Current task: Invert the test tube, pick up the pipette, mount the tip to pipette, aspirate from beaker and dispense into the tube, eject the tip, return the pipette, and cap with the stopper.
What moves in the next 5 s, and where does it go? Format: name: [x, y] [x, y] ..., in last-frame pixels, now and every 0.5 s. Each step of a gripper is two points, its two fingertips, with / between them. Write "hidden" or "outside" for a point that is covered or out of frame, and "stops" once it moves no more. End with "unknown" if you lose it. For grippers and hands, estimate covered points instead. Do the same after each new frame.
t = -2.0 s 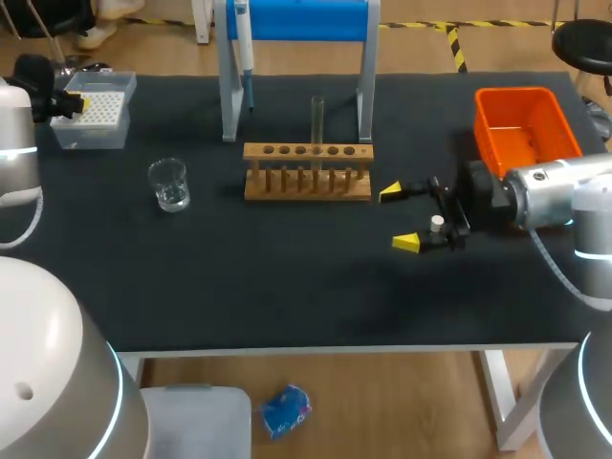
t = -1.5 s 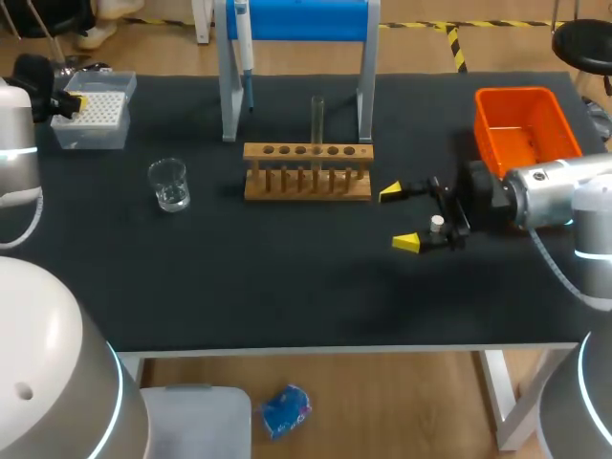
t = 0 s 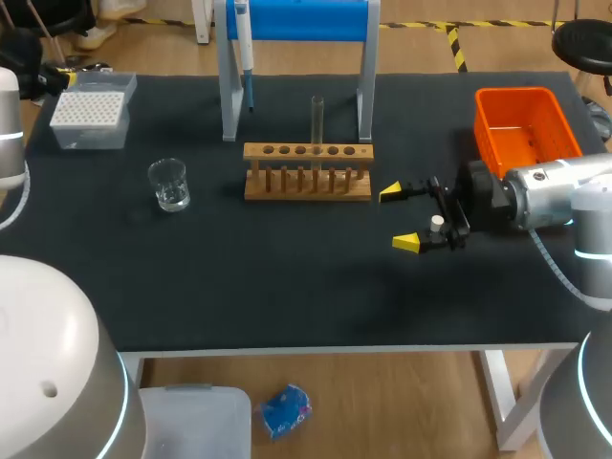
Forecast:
translucent blue pipette tip: [78, 92] [117, 96] [155, 100] [191, 108] [218, 131] [245, 155] [280, 168] [316, 181] [346, 191] stops
robot's left gripper: [71, 75]/[74, 76] [84, 56]/[86, 58] [140, 69]/[141, 72] [186, 86]/[187, 89] [190, 94]/[191, 97] [247, 136]/[249, 139] [310, 171]/[311, 174] [335, 175]/[336, 177] [351, 174]/[352, 177] stops
robot's right gripper: [389, 240]/[377, 201] [389, 240]/[377, 201] [389, 240]/[377, 201] [389, 240]/[377, 201] [389, 240]/[377, 201] [389, 240]/[377, 201] [389, 240]/[377, 201] [389, 241]/[377, 201] [389, 241]/[377, 201] [382, 233]/[369, 194] [355, 219]/[341, 181]

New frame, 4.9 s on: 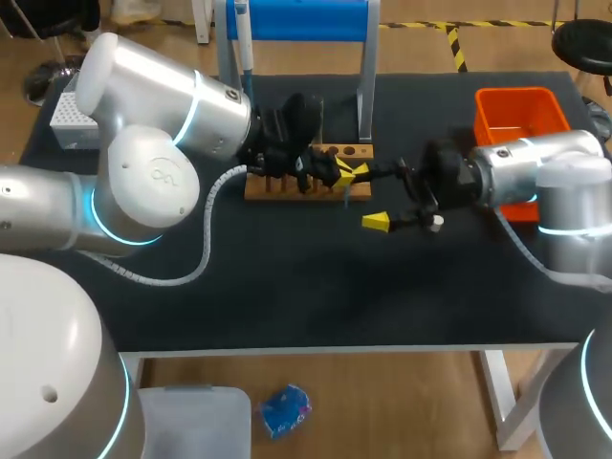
translucent blue pipette tip: [346, 192] [346, 192] [346, 192] [346, 192] [346, 192] [353, 198] [372, 203] [393, 209] [415, 215] stops
robot's left gripper: [352, 175]/[353, 178] [352, 175]/[353, 178] [352, 175]/[353, 178] [352, 175]/[353, 178] [352, 175]/[353, 178] [334, 129]/[343, 154] [290, 69]/[309, 105] [276, 60]/[301, 91] [265, 55]/[292, 84] [223, 41]/[261, 56] [232, 36]/[274, 47]
robot's right gripper: [359, 220]/[344, 182] [343, 208]/[333, 183] [336, 202]/[329, 186] [335, 199]/[330, 189] [333, 195]/[332, 193] [337, 200]/[336, 198] [369, 211]/[368, 208] [405, 221]/[404, 218] stops

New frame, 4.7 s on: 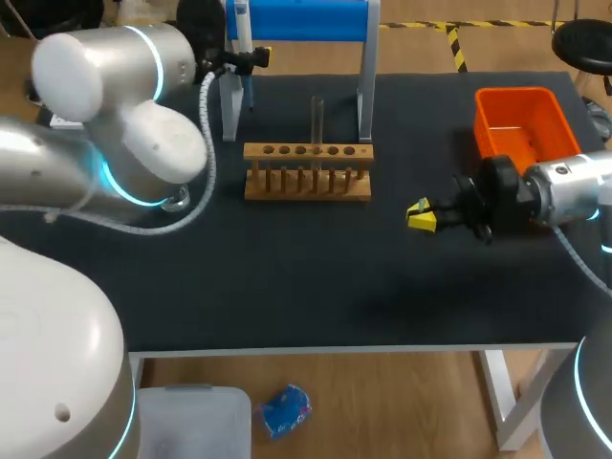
robot's left gripper: [226, 38]/[267, 49] [232, 37]/[274, 47] [227, 33]/[270, 39] [235, 34]/[258, 36] [236, 33]/[256, 35] [235, 31]/[253, 32] [235, 29]/[251, 30] [236, 26]/[251, 27] [236, 29]/[251, 29] [238, 28]/[250, 28] [234, 12]/[246, 13]

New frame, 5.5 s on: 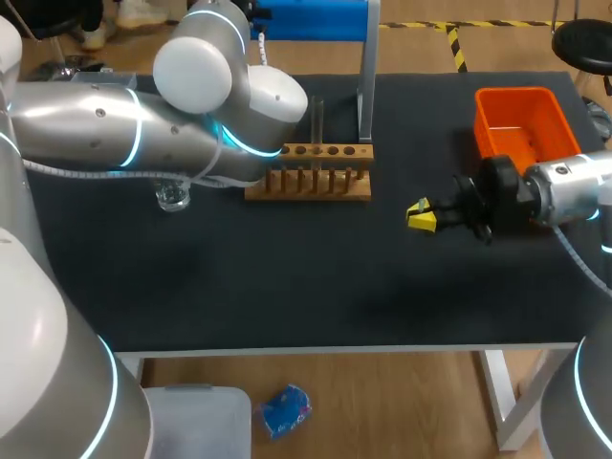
white and blue pipette: hidden [247, 19] [266, 30] [293, 62] [299, 76] [324, 91] [353, 109] [361, 114] [368, 117] stops
translucent blue pipette tip: [419, 216] [419, 216] [419, 216] [419, 216] [419, 216] [419, 216] [419, 216] [419, 216] [418, 216] [407, 212] [377, 209]
robot's left gripper: outside outside [264, 7]/[276, 13] [297, 42]/[307, 50] [303, 57]/[312, 65] [326, 67]/[334, 77] [360, 91]/[367, 102] [373, 101]/[379, 112] stops
robot's right gripper: [405, 221]/[404, 218] [405, 221]/[404, 218] [405, 221]/[404, 218] [405, 221]/[404, 218] [405, 221]/[404, 218] [405, 221]/[404, 218] [405, 221]/[404, 218] [405, 221]/[404, 218] [405, 221]/[404, 218] [394, 218]/[393, 215] [363, 212]/[362, 210]

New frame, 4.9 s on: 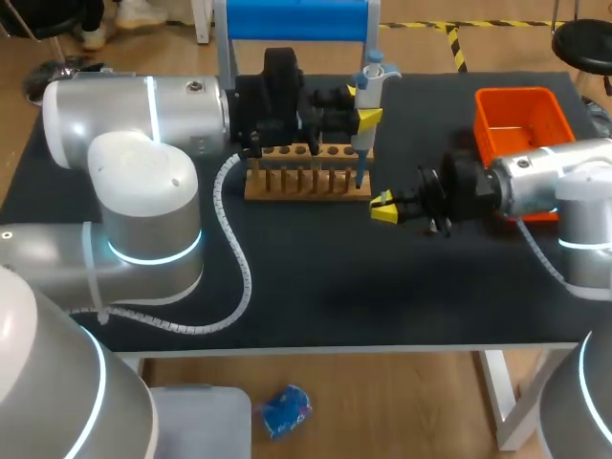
translucent blue pipette tip: [382, 209] [361, 206] [357, 201] [359, 201] [358, 201] [357, 199] stops
robot's right gripper: [368, 213]/[367, 210] [347, 210]/[346, 208] [342, 204]/[342, 201] [346, 204]/[345, 201] [343, 206]/[342, 203] [342, 207]/[341, 204] [341, 202]/[340, 199] [343, 199]/[342, 196] [342, 197]/[341, 194] [342, 193]/[341, 190] [360, 216]/[349, 190]

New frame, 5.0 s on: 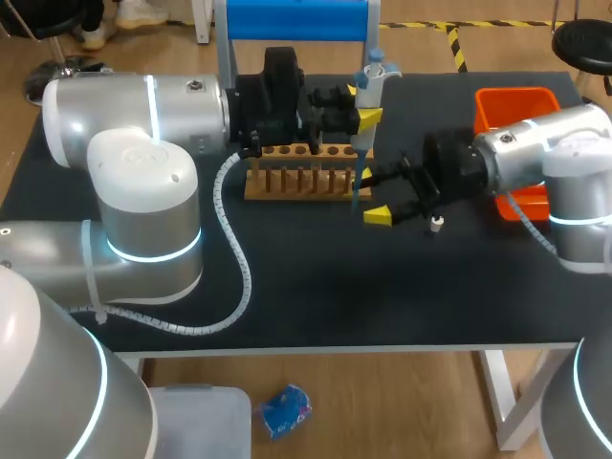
white and blue pipette: [367, 115] [333, 105] [323, 108] [278, 105] [239, 104] [224, 103] [187, 98] [165, 95] [154, 94] stops
translucent blue pipette tip: [356, 195] [323, 186] [317, 188] [278, 183] [244, 177] [228, 173] [197, 166] [177, 163] [165, 162] stops
robot's left gripper: [376, 99]/[381, 110] [339, 88]/[346, 99] [330, 91]/[337, 103] [295, 83]/[300, 95] [244, 85]/[249, 97] [235, 87]/[240, 99] [192, 78]/[196, 90] [167, 77]/[171, 88] [158, 77]/[163, 87] [154, 78]/[159, 88] [153, 79]/[158, 89]
robot's right gripper: [360, 216]/[349, 190] [382, 222]/[362, 186] [382, 223]/[363, 186] [356, 224]/[342, 186] [323, 230]/[311, 191] [319, 231]/[308, 192] [283, 242]/[279, 200] [259, 246]/[256, 206] [249, 239]/[248, 201] [239, 230]/[243, 194] [226, 233]/[232, 197]

